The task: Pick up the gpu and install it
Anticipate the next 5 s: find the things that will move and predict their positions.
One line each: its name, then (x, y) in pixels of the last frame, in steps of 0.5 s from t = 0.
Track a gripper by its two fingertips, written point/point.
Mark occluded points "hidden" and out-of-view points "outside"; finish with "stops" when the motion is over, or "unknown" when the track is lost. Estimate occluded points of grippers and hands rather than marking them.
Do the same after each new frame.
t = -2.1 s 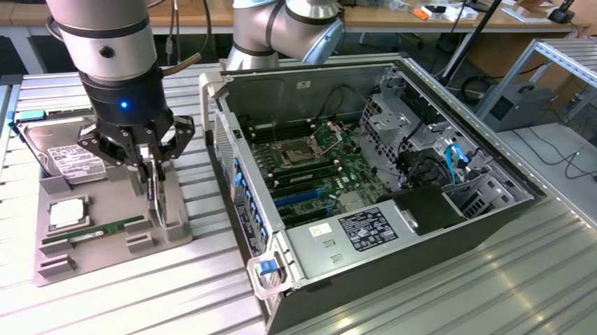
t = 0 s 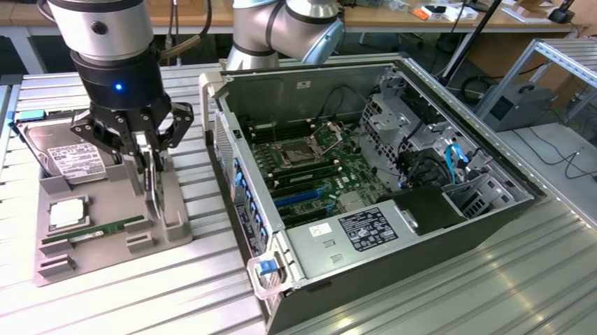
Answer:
graphics card: (153, 181) (152, 177) (151, 174) (150, 171) (149, 168) (149, 165) (148, 163) (147, 160) (146, 158) (145, 155) (145, 152)
gripper: (158, 167)/(144, 168) (157, 164)/(144, 166) (156, 161)/(143, 163) (156, 158)/(142, 160) (155, 155)/(141, 157) (154, 152)/(140, 153) (153, 149)/(139, 151) (153, 148)/(139, 149) (152, 145)/(138, 147) (152, 143)/(138, 145) (151, 140)/(137, 142)

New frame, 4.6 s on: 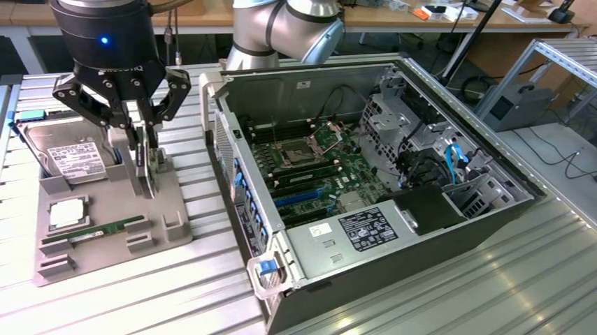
graphics card: (145, 154) (144, 152) (144, 149) (143, 146) (143, 142) (142, 140) (141, 137) (141, 135) stops
gripper: (152, 143)/(137, 144) (151, 140)/(136, 141) (150, 137)/(136, 139) (150, 134)/(135, 136) (149, 131)/(134, 133) (148, 129)/(133, 130) (148, 127)/(133, 128) (147, 124)/(132, 126) (147, 123)/(131, 124) stops

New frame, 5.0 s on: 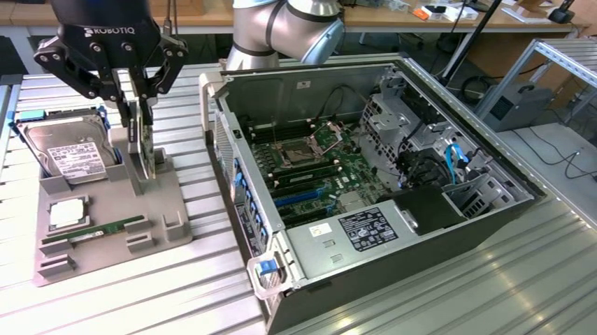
graphics card: (140, 131) (139, 130) (139, 129) (138, 126) (138, 123) (137, 120) (137, 117) (136, 114) (135, 110) stops
gripper: (146, 120)/(131, 121) (146, 119)/(130, 120) (146, 117)/(130, 119) (145, 115)/(129, 116) (144, 111)/(128, 112) (144, 108)/(127, 110) (143, 105)/(126, 106) (142, 102)/(125, 103) (142, 100)/(125, 101) (141, 96)/(124, 97) (140, 94)/(124, 95)

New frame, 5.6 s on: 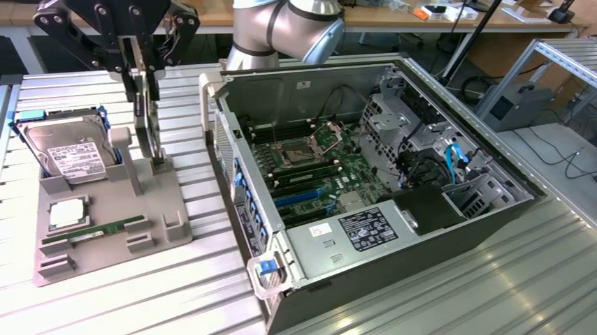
graphics card: (145, 107) (153, 106) (161, 105) (168, 104) (176, 103) (184, 102) (191, 102) (197, 101) (202, 100) (208, 100) (215, 100)
gripper: (150, 95)/(134, 96) (159, 94)/(142, 95) (165, 94)/(149, 95) (174, 93)/(158, 94) (181, 92)/(166, 93) (188, 92)/(173, 93) (196, 91)/(180, 92) (201, 91)/(186, 91) (206, 90)/(192, 91) (212, 90)/(198, 90) (217, 89)/(203, 90)

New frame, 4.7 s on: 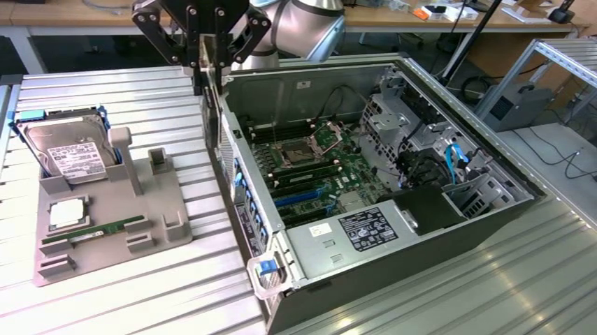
graphics card: (211, 100) (218, 100) (226, 99) (233, 99) (240, 99) (246, 99) (252, 98) (258, 98) (265, 97) (272, 97) (279, 96)
gripper: (214, 90)/(200, 90) (219, 89)/(205, 90) (228, 89)/(214, 89) (236, 88)/(223, 88) (242, 87)/(229, 87) (249, 87)/(235, 87) (254, 86)/(241, 86) (260, 85)/(247, 85) (267, 85)/(255, 85) (274, 85)/(262, 84) (282, 85)/(270, 84)

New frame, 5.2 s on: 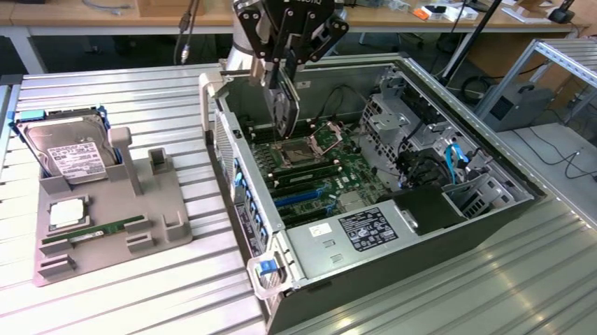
graphics card: (282, 96) (288, 96) (295, 96) (302, 97) (308, 98) (311, 99) (314, 101) (317, 103) (320, 105) (324, 106) (328, 106)
gripper: (284, 85)/(272, 84) (290, 85)/(278, 84) (297, 85)/(285, 84) (303, 86)/(292, 85) (310, 87)/(299, 86) (314, 89)/(304, 88) (317, 90)/(306, 89) (320, 92)/(310, 91) (324, 93)/(313, 93) (328, 95)/(318, 94) (333, 96)/(323, 95)

